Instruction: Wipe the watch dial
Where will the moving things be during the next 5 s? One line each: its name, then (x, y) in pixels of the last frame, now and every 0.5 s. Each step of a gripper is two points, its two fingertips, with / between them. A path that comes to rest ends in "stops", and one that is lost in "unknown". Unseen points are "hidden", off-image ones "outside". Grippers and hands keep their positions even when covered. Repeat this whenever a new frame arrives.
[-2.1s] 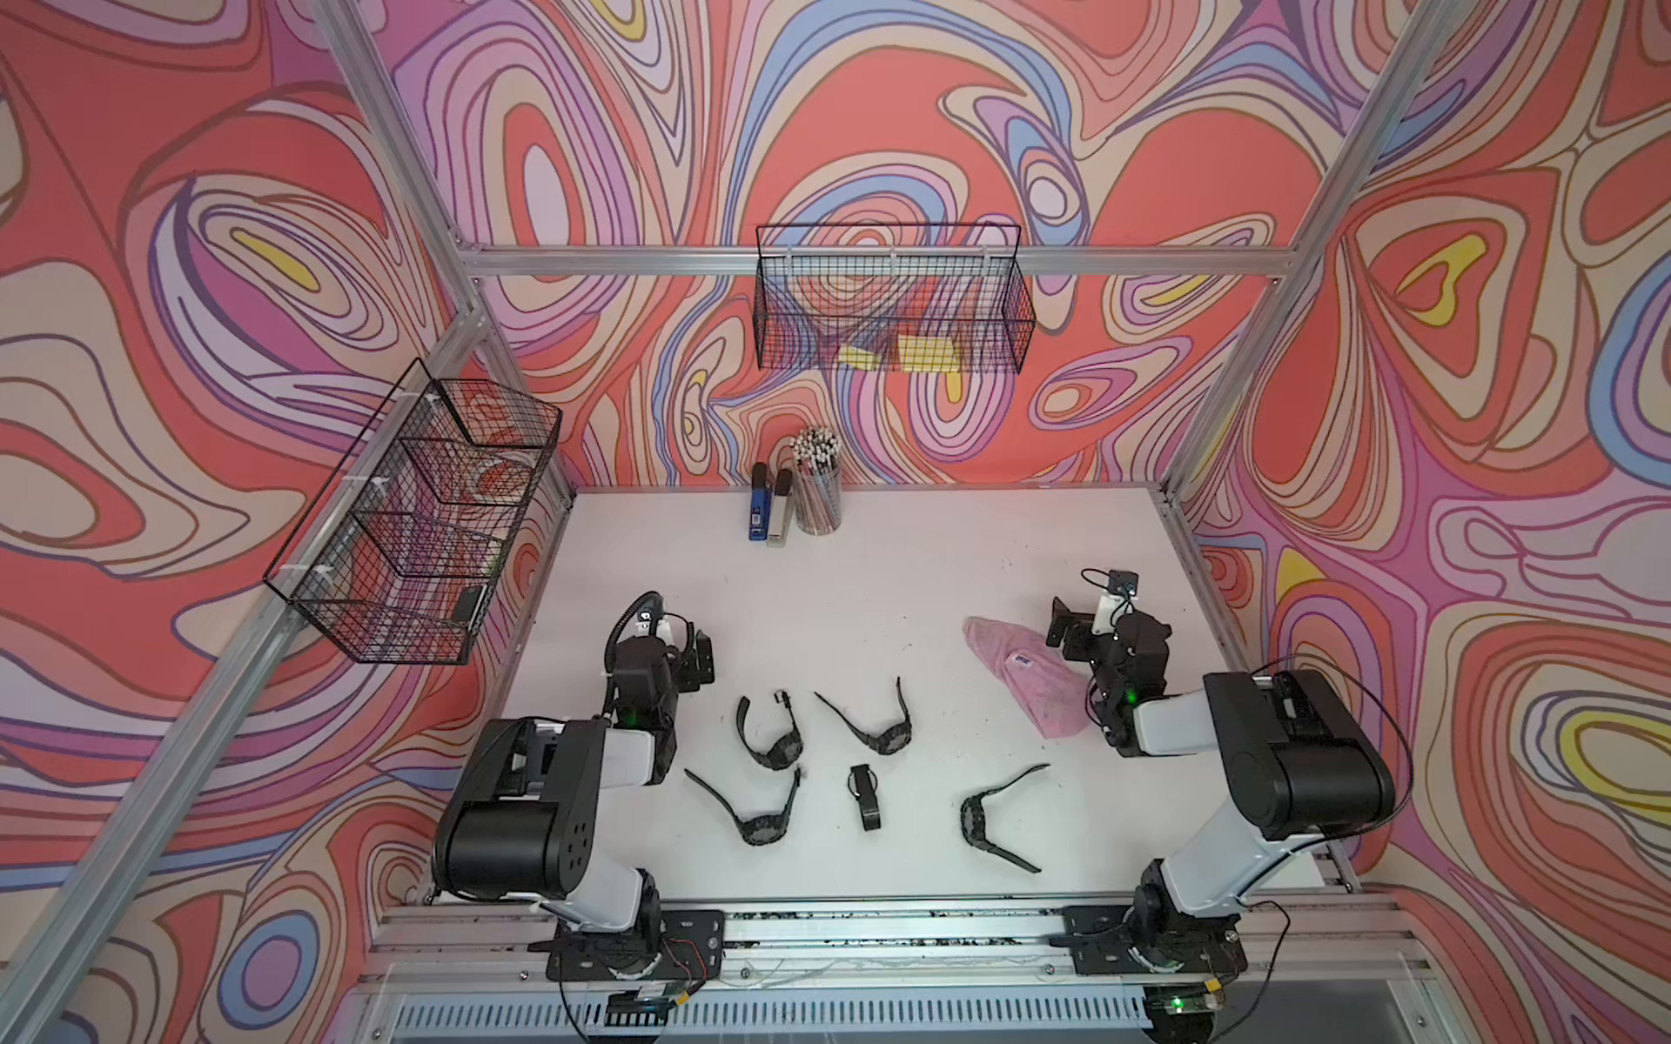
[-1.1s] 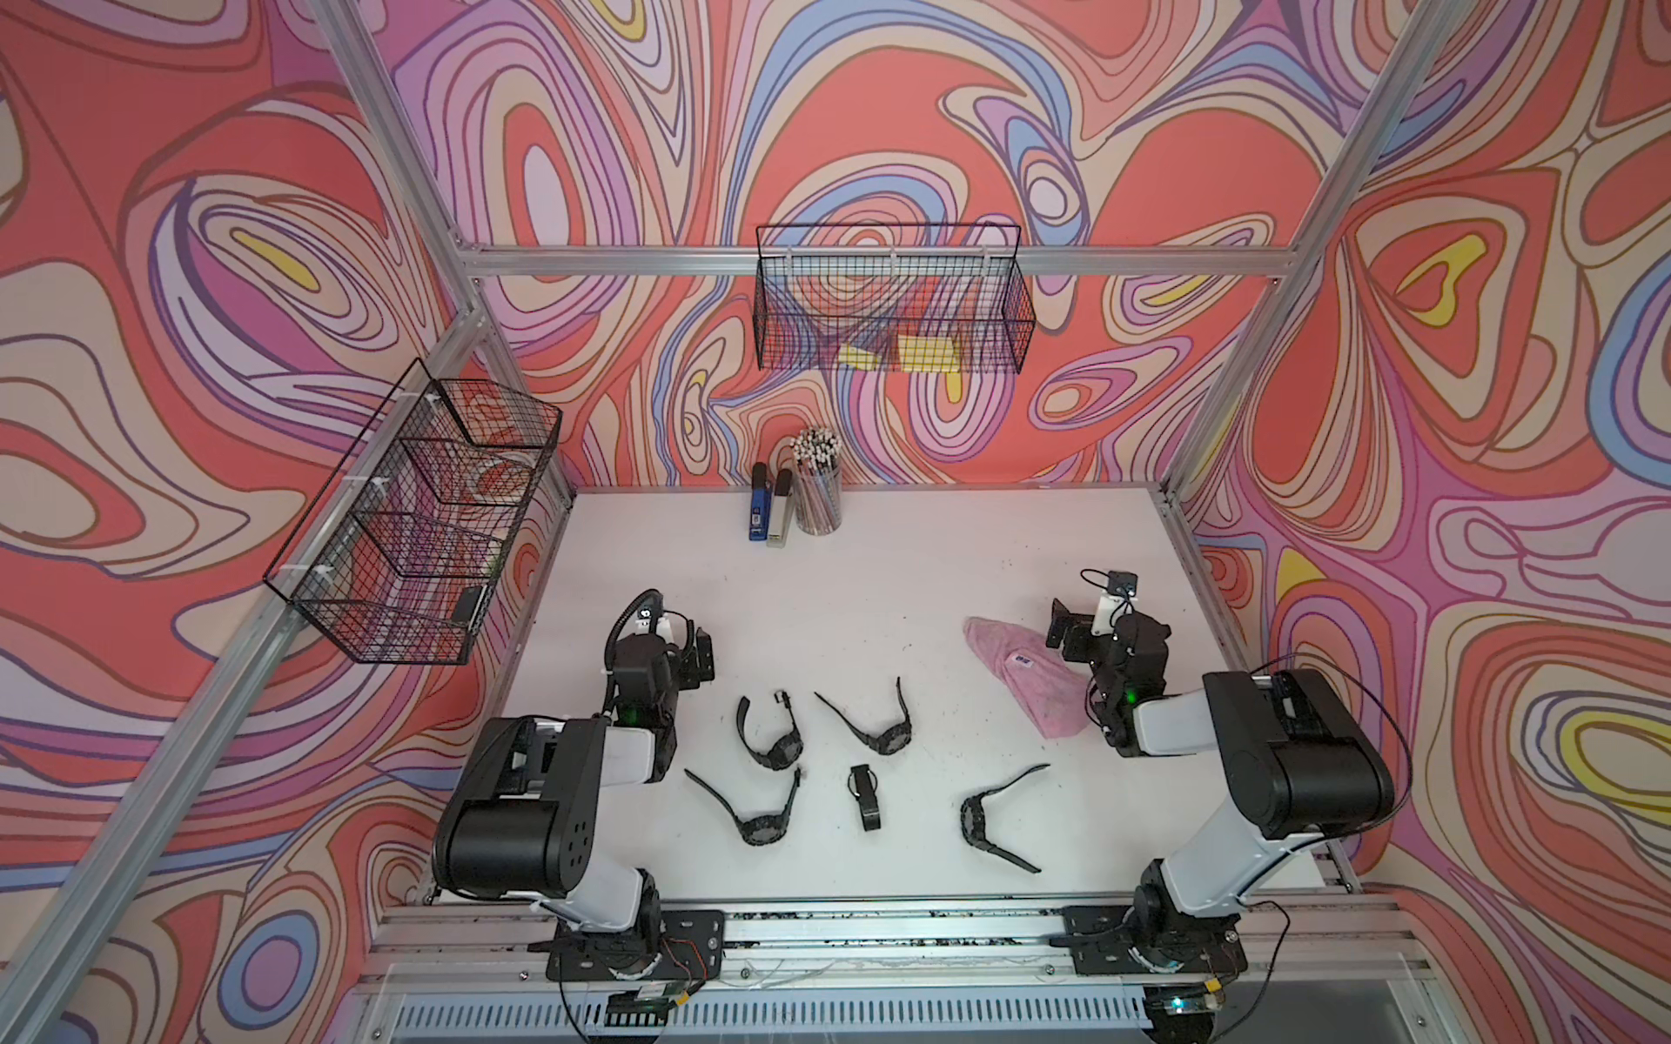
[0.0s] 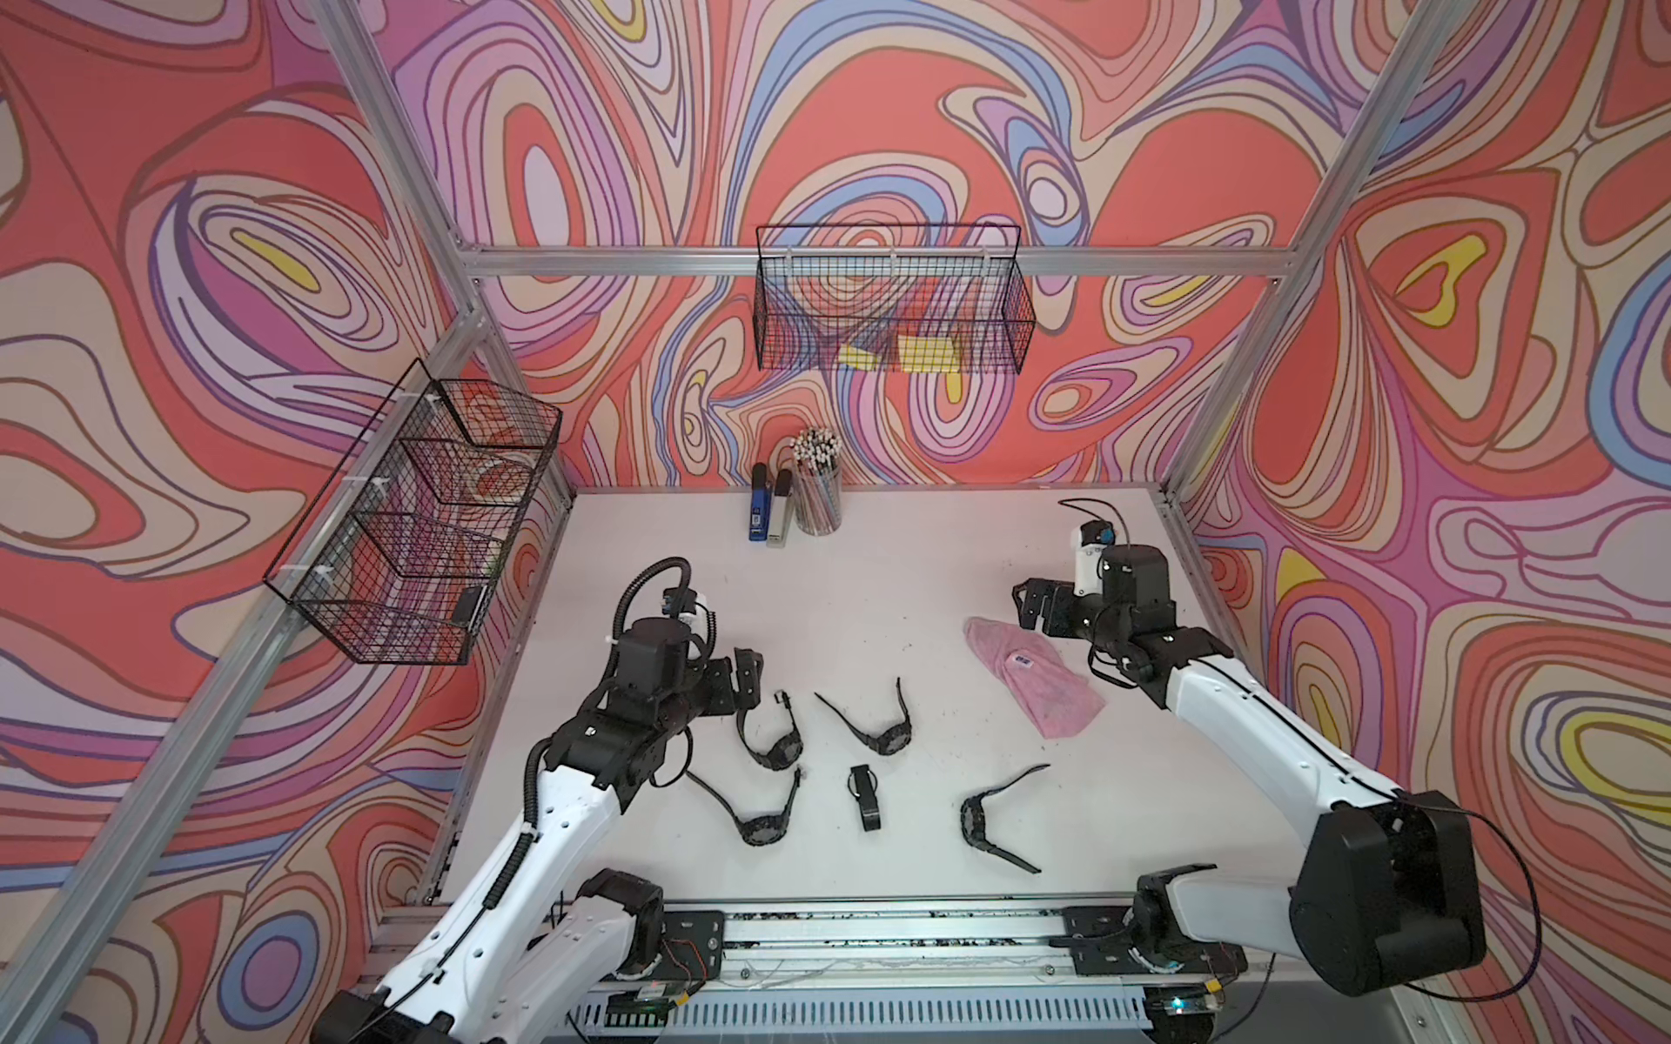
black watch: (770, 736) (770, 736) (770, 736) (770, 736) (770, 736) (770, 736) (770, 736) (770, 736) (771, 737) (773, 738) (794, 710)
robot's left gripper: (696, 664)/(758, 659) (750, 711)/(801, 718) (757, 709)/(807, 723) (748, 701)/(804, 731) (743, 704)/(787, 752) (742, 718)/(772, 770) (744, 730)/(770, 777) (749, 743)/(770, 781) (752, 760)/(769, 790) (768, 763)/(773, 772) (805, 718)/(814, 728)
robot's right gripper: (1016, 591)/(1074, 597) (1023, 615)/(1082, 622) (1024, 620)/(1080, 627) (1021, 653)/(1059, 658) (1016, 659)/(1052, 661) (1017, 666)/(1054, 667) (1021, 672)/(1054, 671) (1035, 673)/(1039, 673) (1032, 655)/(1036, 655) stops

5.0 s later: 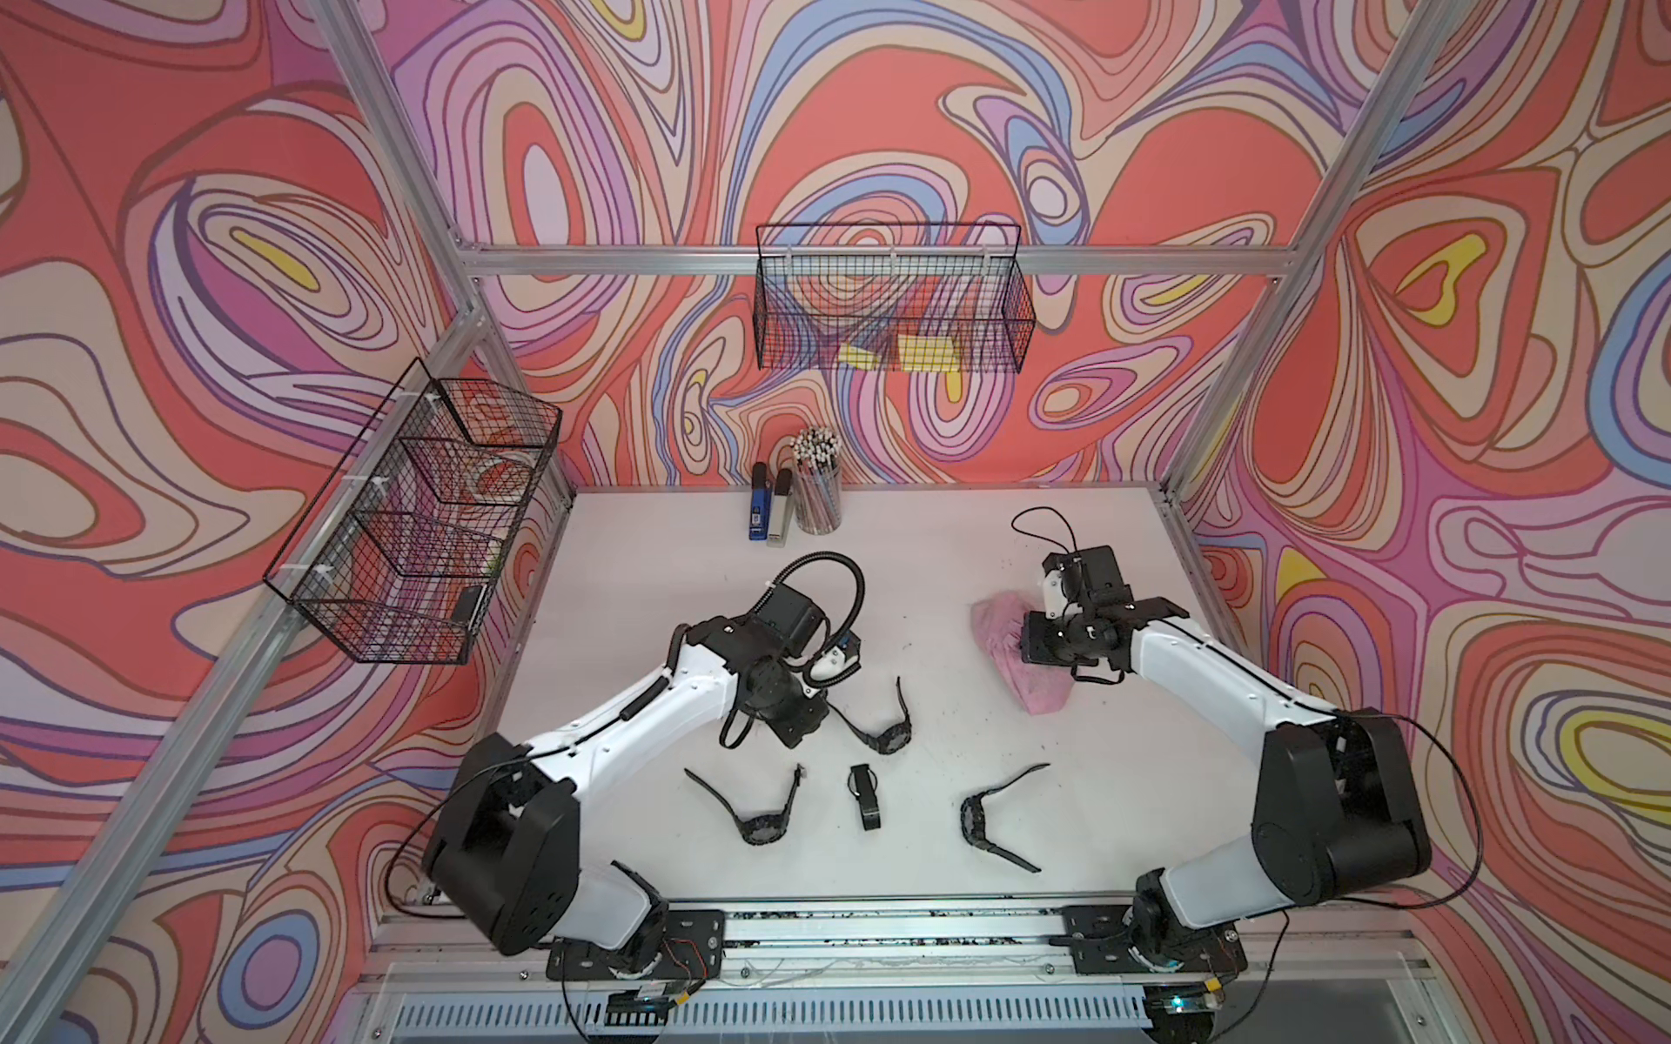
black watch: (794, 710) (851, 673) (886, 657) (895, 655) (904, 651) (906, 655) (890, 668) (893, 668) (893, 666) (884, 648) (882, 643)
pink cloth: (1021, 650) (1009, 638) (981, 657) (977, 671) stops
robot's left gripper: (805, 718)/(814, 728) (872, 679)/(881, 687) (908, 675)/(913, 683) (916, 677)/(919, 685) (929, 671)/(930, 678) (930, 677)/(930, 684) (913, 689)/(914, 702) (912, 688)/(913, 703) (913, 691)/(914, 705) (907, 673)/(912, 704) (901, 660)/(905, 678)
robot's right gripper: (1024, 646)/(1028, 646) (1008, 623)/(1012, 624) (976, 650)/(979, 650) (957, 612)/(1003, 621) (944, 623)/(956, 627) (917, 629)/(915, 635) (901, 624)/(896, 635) (880, 639)/(876, 649) (876, 640)/(876, 641) stops

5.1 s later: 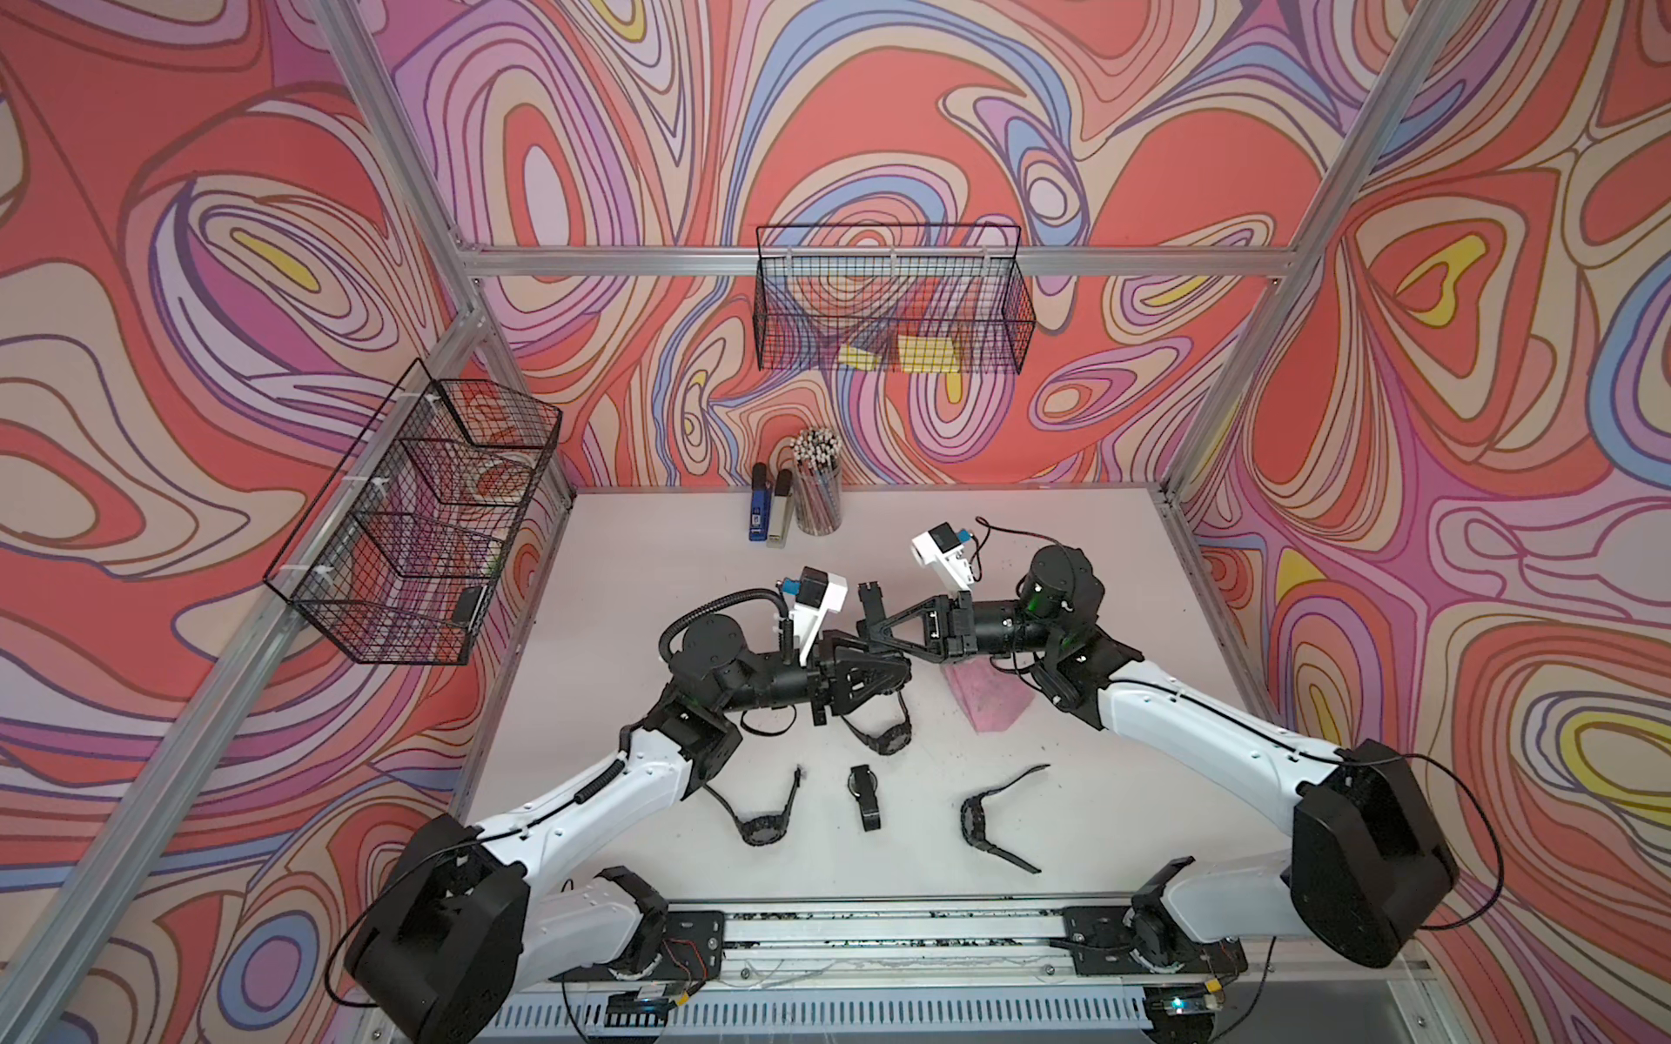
robot's left gripper: (902, 659)/(905, 671) (907, 653)/(908, 663) (907, 652)/(907, 658) (907, 641)/(907, 647) (901, 620)/(901, 624) (902, 613)/(901, 615) (902, 611)/(902, 614) (902, 613)/(901, 615) (905, 621)/(902, 621) (906, 630)/(903, 628) (904, 639)/(904, 638)
robot's right gripper: (871, 633)/(870, 633) (876, 631)/(876, 631) (879, 629)/(879, 630) (894, 628)/(900, 628) (911, 697)/(924, 668) (892, 692)/(906, 643) (876, 682)/(886, 642) (878, 666)/(878, 663) (881, 677)/(881, 674) (884, 696)/(884, 692) (883, 702)/(883, 698)

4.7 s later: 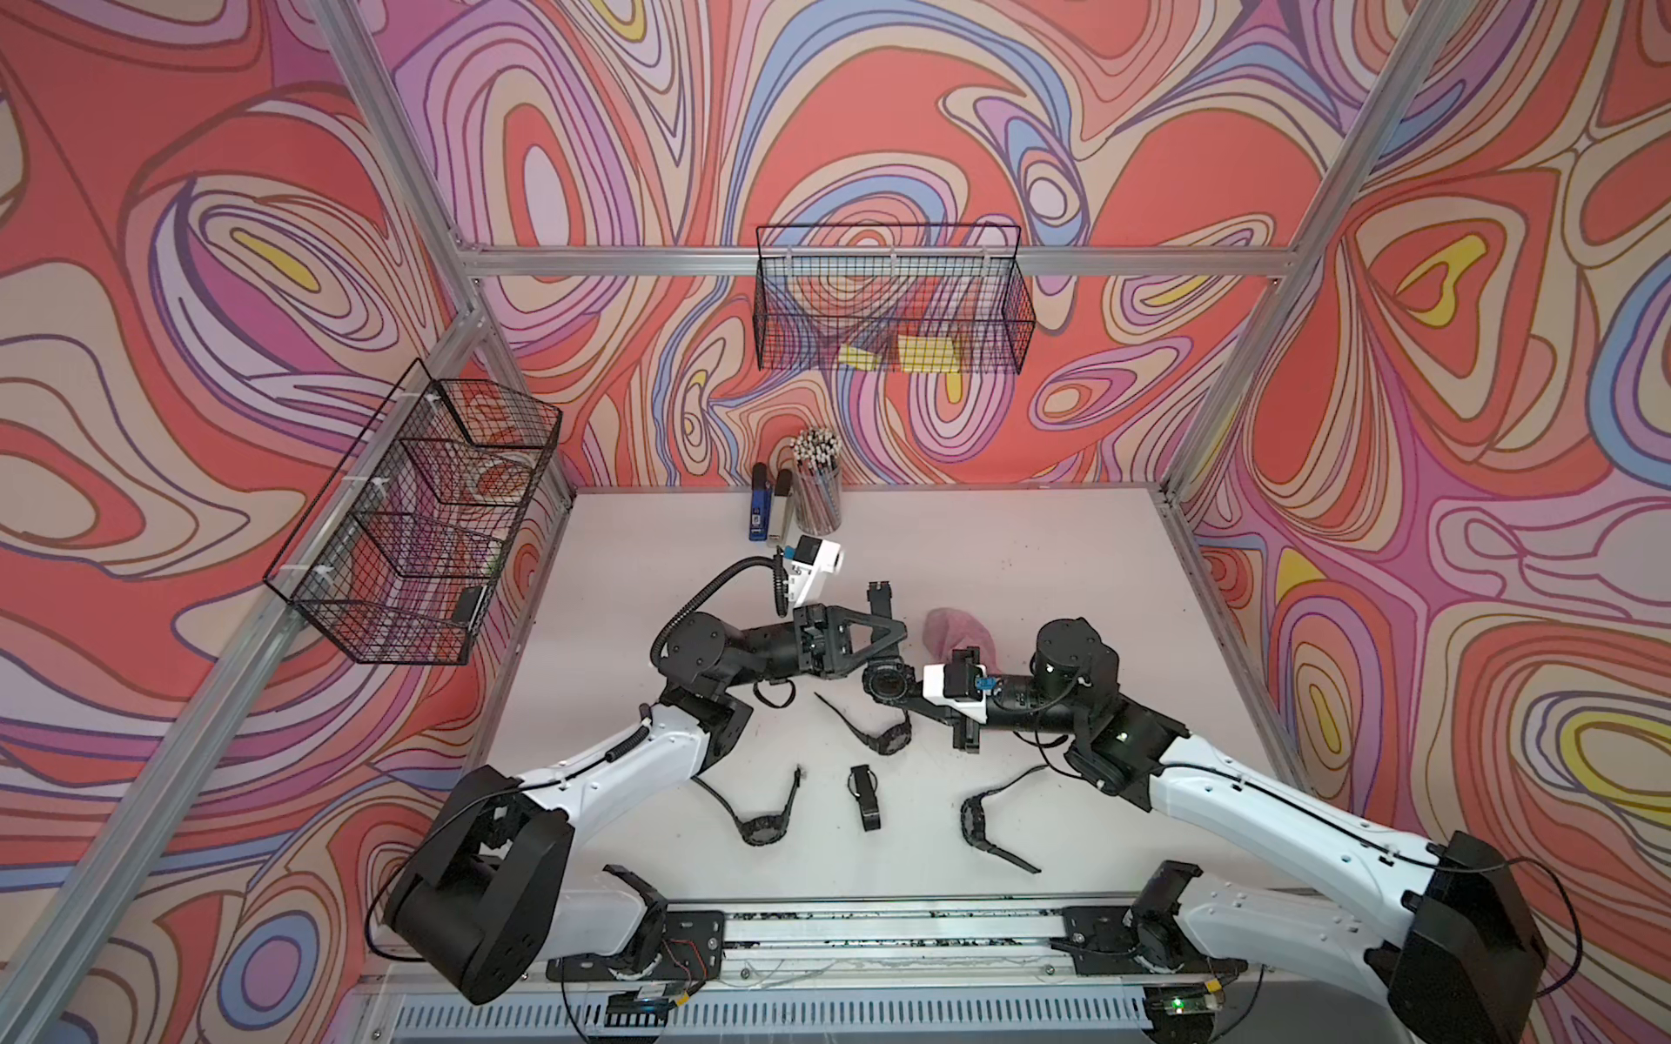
black watch: (888, 655) (883, 661) (877, 669) (868, 673) (857, 654) (845, 636) (841, 630) (853, 632) (892, 619) (889, 596) (880, 582)
pink cloth: (977, 671) (977, 671) (977, 671) (977, 671) (977, 671) (977, 671) (975, 668) (974, 650) (977, 621) (942, 634) (924, 630)
robot's left gripper: (905, 633)/(904, 631) (903, 644)/(902, 642) (901, 653)/(900, 652) (899, 654)/(899, 653) (879, 599)/(878, 598) (862, 609)/(862, 608) (858, 613)/(858, 612) (864, 617)/(865, 615) (910, 595)/(911, 593) (917, 576)/(917, 575) (903, 564)/(904, 562)
robot's right gripper: (884, 699)/(884, 696) (880, 705)/(880, 701) (878, 709)/(878, 705) (874, 741)/(879, 666) (907, 677)/(953, 631) (938, 630)/(987, 623) (973, 669)/(982, 669) (985, 624)/(987, 625) (991, 590)/(993, 591) (943, 613)/(944, 612) (914, 606)/(916, 606)

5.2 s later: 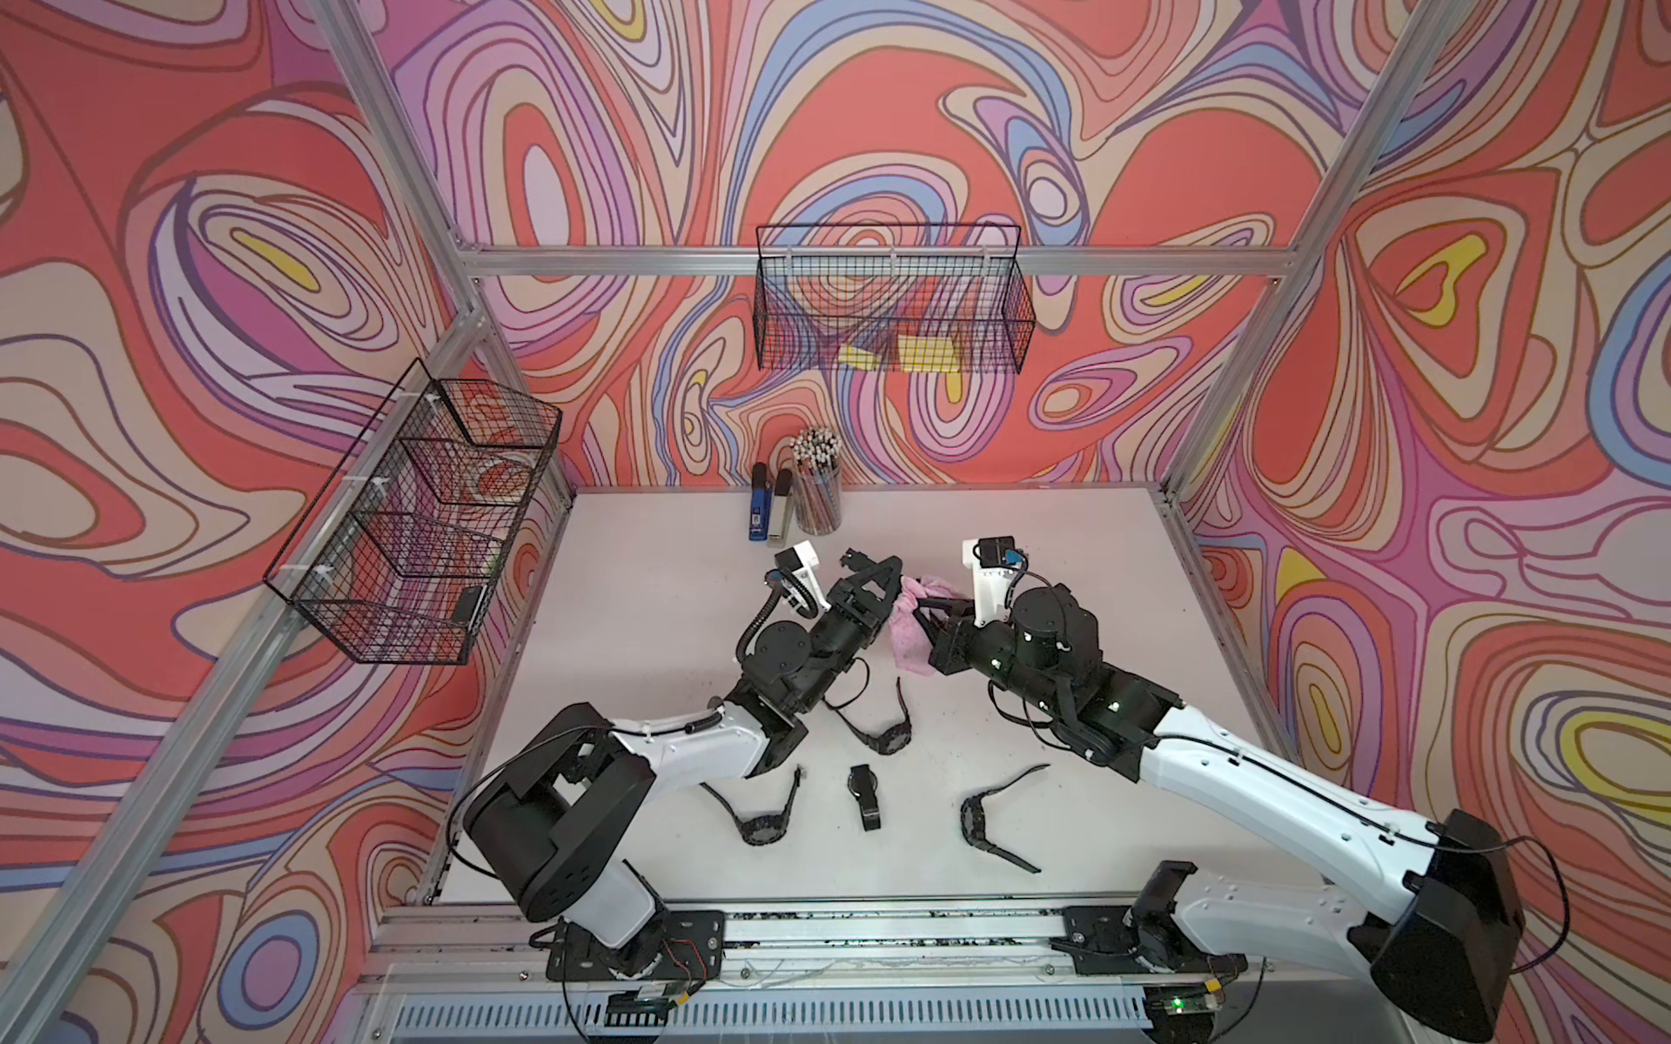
black watch: (875, 577) (865, 574) (864, 576) (870, 586) (862, 603) (853, 619) stops
pink cloth: (919, 626) (914, 618) (910, 614) (928, 619) (953, 661) (977, 700) stops
robot's left gripper: (900, 563)/(901, 561) (889, 556)/(889, 554) (885, 555)/(885, 553) (891, 560)/(890, 558) (882, 565)/(882, 564) (856, 591)/(856, 589) stops
robot's right gripper: (914, 603)/(916, 602) (909, 592)/(911, 592) (900, 595)/(902, 594) (929, 585)/(932, 584) (952, 616)/(955, 616) (968, 677)/(971, 677) (945, 632)/(977, 630) (941, 649)/(965, 644) (948, 666)/(968, 659) (956, 662)/(976, 655) (955, 674)/(972, 670)

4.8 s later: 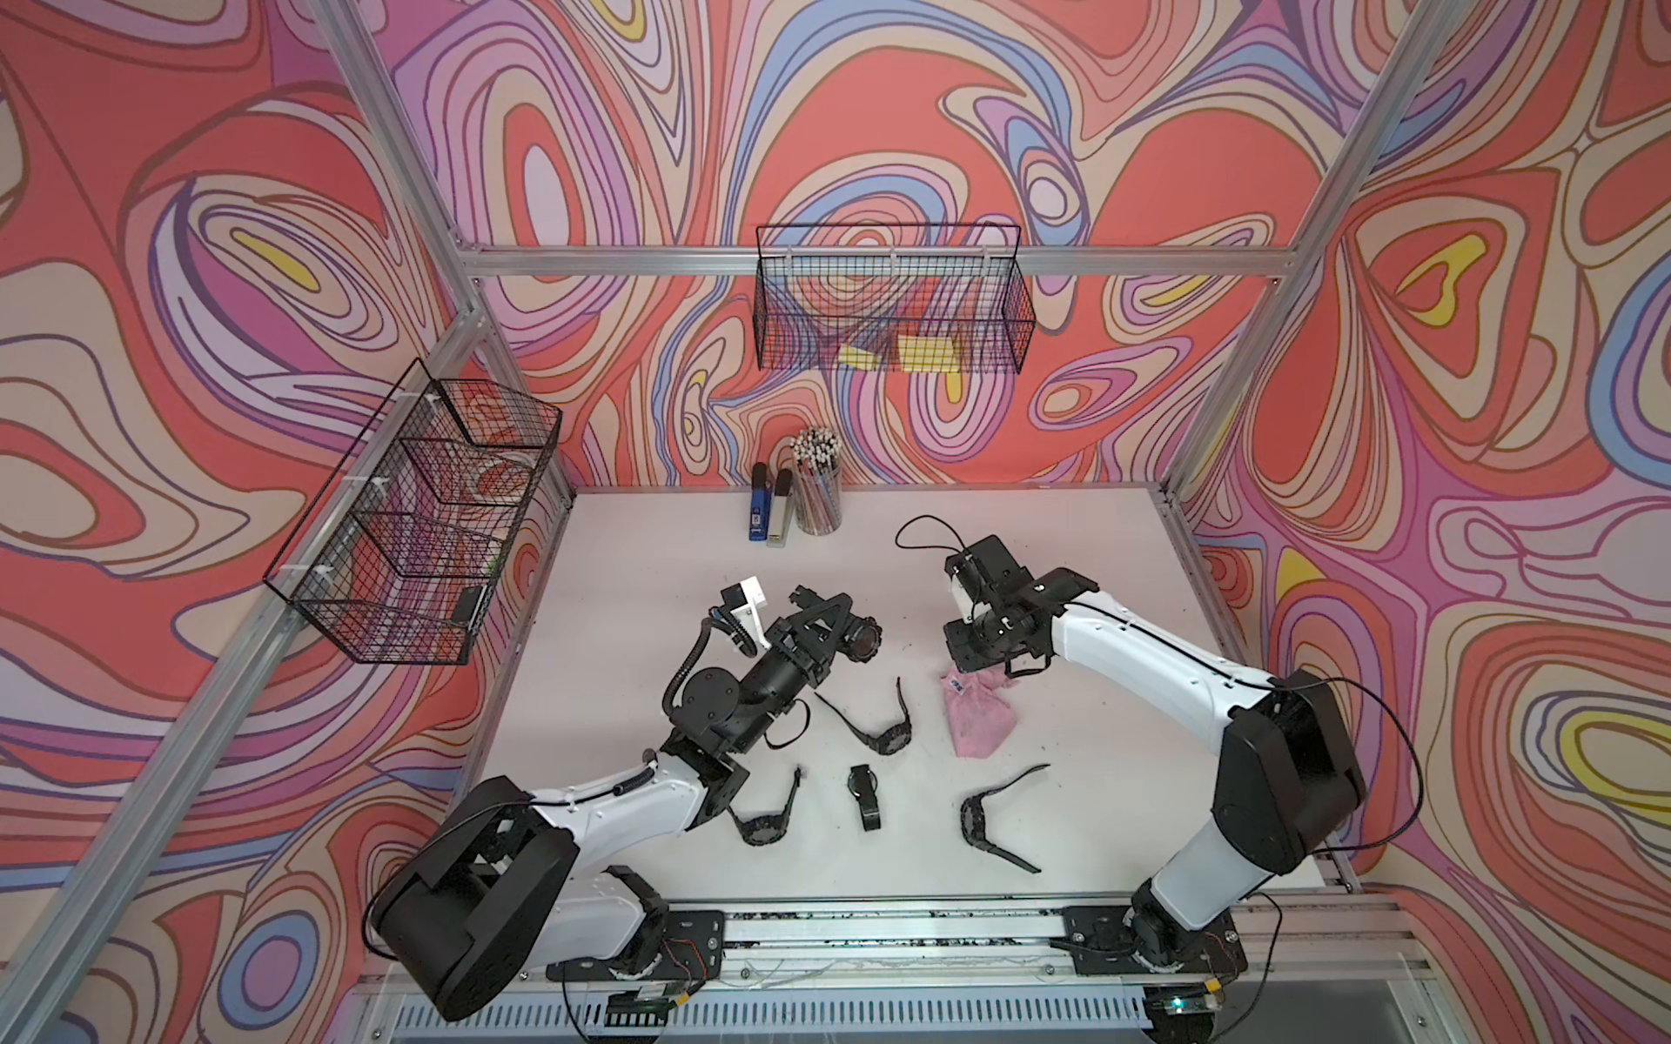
black watch: (843, 626) (843, 626) (843, 632) (843, 627) (863, 594) (877, 577) (878, 580) (872, 572) stops
pink cloth: (979, 710) (979, 710) (979, 710) (977, 708) (962, 695) (942, 683) (921, 678) (912, 676) stops
robot's left gripper: (848, 600)/(848, 598) (848, 600)/(848, 598) (846, 606)/(846, 604) (844, 604)/(843, 603) (864, 568)/(863, 566) (889, 553)/(888, 552) (897, 555)/(897, 553) (887, 545)/(886, 544) stops
robot's right gripper: (956, 654)/(975, 649) (938, 680)/(958, 676) (948, 684)/(966, 681) (965, 664)/(967, 664) (990, 579)/(992, 579) (929, 603)/(930, 603) (904, 599)/(906, 598) (902, 584)/(903, 584) (888, 588)/(889, 588) (904, 580)/(905, 579) (888, 595)/(889, 594)

